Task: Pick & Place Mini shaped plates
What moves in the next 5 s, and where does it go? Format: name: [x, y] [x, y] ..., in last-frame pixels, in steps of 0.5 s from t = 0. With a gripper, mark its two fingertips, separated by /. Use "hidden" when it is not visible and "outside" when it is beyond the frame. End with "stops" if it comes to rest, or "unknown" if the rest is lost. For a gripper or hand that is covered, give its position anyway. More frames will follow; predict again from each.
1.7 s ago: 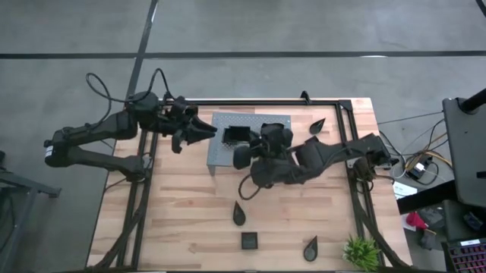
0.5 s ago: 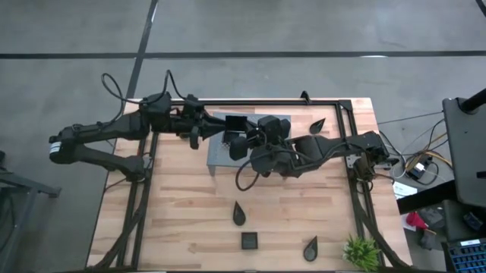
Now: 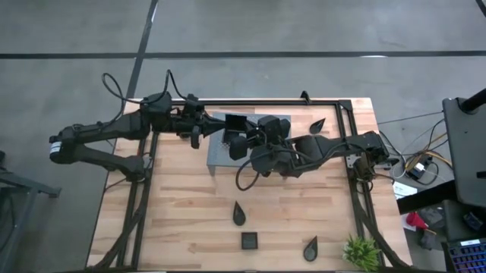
black square mini plate: [235, 123] [233, 122] [231, 123] [231, 126] [232, 131] [231, 133] stops
robot's left gripper: [227, 124]/[227, 124] [227, 123]/[227, 123] [222, 123]/[222, 123] [225, 127]/[225, 127] [224, 132]/[224, 132] [223, 132]/[223, 132] [223, 134]/[223, 134] [223, 135]/[224, 135] [220, 134]/[224, 133] [216, 126]/[218, 127] [213, 118]/[214, 120]
robot's right gripper: [244, 121]/[244, 121] [239, 123]/[246, 120] [243, 118]/[256, 110] [257, 110]/[270, 100] [259, 109]/[272, 99] [260, 107]/[273, 97] [260, 107]/[273, 97] [260, 107]/[272, 97] [259, 109]/[271, 100] [251, 150]/[260, 142] [253, 201]/[262, 196]

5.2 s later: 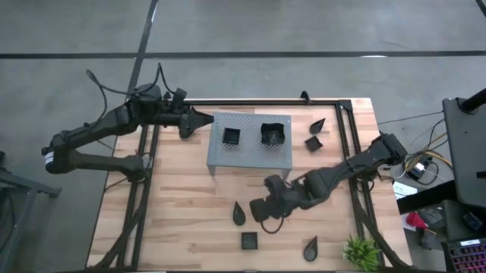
black square mini plate: [249, 240] [249, 240] [249, 240] [249, 240] [249, 240] [249, 240] [249, 240] [250, 241] [248, 216] [243, 174] [239, 133]
robot's right gripper: [255, 213]/[264, 210] [260, 228]/[269, 227] [255, 236]/[263, 235] [246, 246]/[255, 245] [252, 242]/[261, 240] [255, 239]/[262, 238] [252, 241]/[259, 241] [255, 241]/[257, 241] [253, 237]/[253, 237] [240, 193]/[240, 193] [242, 134]/[242, 134]

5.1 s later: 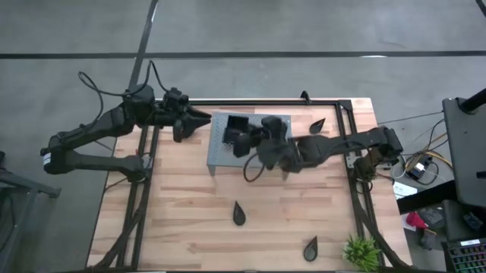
black square mini plate: [238, 124] [238, 99] [237, 94] [237, 93] [237, 92] [237, 91] [233, 89] [230, 88] [227, 98] [229, 120] [232, 133]
robot's left gripper: [210, 117]/[210, 121] [216, 100]/[217, 104] [223, 95]/[225, 99] [227, 92]/[228, 96] [230, 91]/[231, 94] [231, 92]/[231, 92] [231, 95]/[231, 95] [225, 97]/[225, 97] [221, 101]/[221, 101] [222, 125]/[222, 125] [223, 135]/[223, 135]
robot's right gripper: [244, 124]/[244, 124] [246, 97]/[246, 97] [245, 92]/[245, 92] [246, 89]/[246, 89] [246, 89]/[246, 89] [245, 89]/[245, 89] [244, 86]/[250, 81] [241, 91]/[250, 81] stops

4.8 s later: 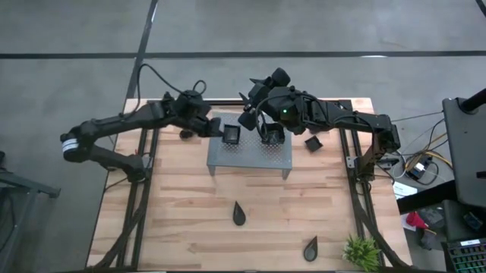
robot's left gripper: [223, 134]/[223, 134] [224, 135]/[224, 135] [224, 135]/[224, 135] [223, 136]/[223, 136] [223, 136]/[224, 136] [221, 134]/[224, 133] [226, 112]/[227, 112] [224, 112]/[225, 113] [223, 116]/[223, 117] stops
robot's right gripper: [241, 93]/[250, 81] [241, 93]/[250, 81] [241, 93]/[250, 81] [241, 92]/[250, 80] [241, 91]/[250, 80] [244, 95]/[253, 83] [255, 93]/[264, 83] [299, 98]/[312, 96] [298, 131]/[309, 131] [305, 161]/[315, 156] [319, 171]/[326, 164]

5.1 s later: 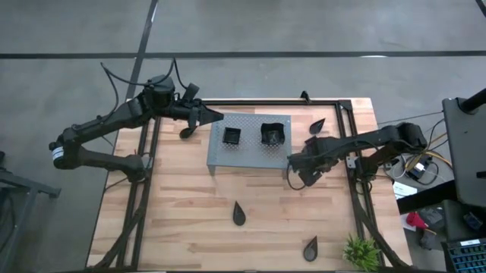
black square mini plate: [313, 144] [313, 144] [313, 144] [313, 144] [313, 144] [313, 144] [313, 144] [312, 142] [312, 141] [311, 132] [308, 110]
robot's right gripper: [318, 173]/[326, 167] [316, 150]/[323, 150] [322, 133]/[328, 138] [318, 138]/[322, 144] [318, 144]/[321, 149] [315, 148]/[318, 152] [314, 149]/[317, 152] [318, 150]/[318, 150] [315, 146]/[315, 146] [314, 137]/[314, 137] [315, 116]/[315, 116]

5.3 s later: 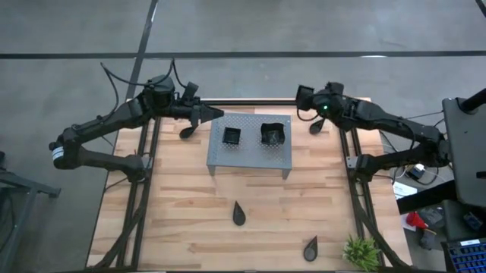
black square mini plate: [305, 94] [280, 89] [254, 91] [241, 91] [238, 93] [237, 94] [233, 110] [229, 128] [231, 133] stops
robot's left gripper: [223, 113]/[223, 114] [228, 102]/[229, 103] [230, 95]/[232, 97] [229, 93]/[231, 95] [229, 92]/[231, 94] [231, 94]/[231, 94] [227, 107]/[227, 107] [222, 127]/[222, 127] [224, 131]/[224, 131] [224, 132]/[226, 132] [218, 134]/[221, 134]
robot's right gripper: [311, 96]/[311, 96] [287, 92]/[287, 92] [259, 93]/[259, 93] [249, 90]/[249, 89] [247, 93]/[247, 93] [245, 94]/[245, 94] [247, 91]/[254, 88] stops

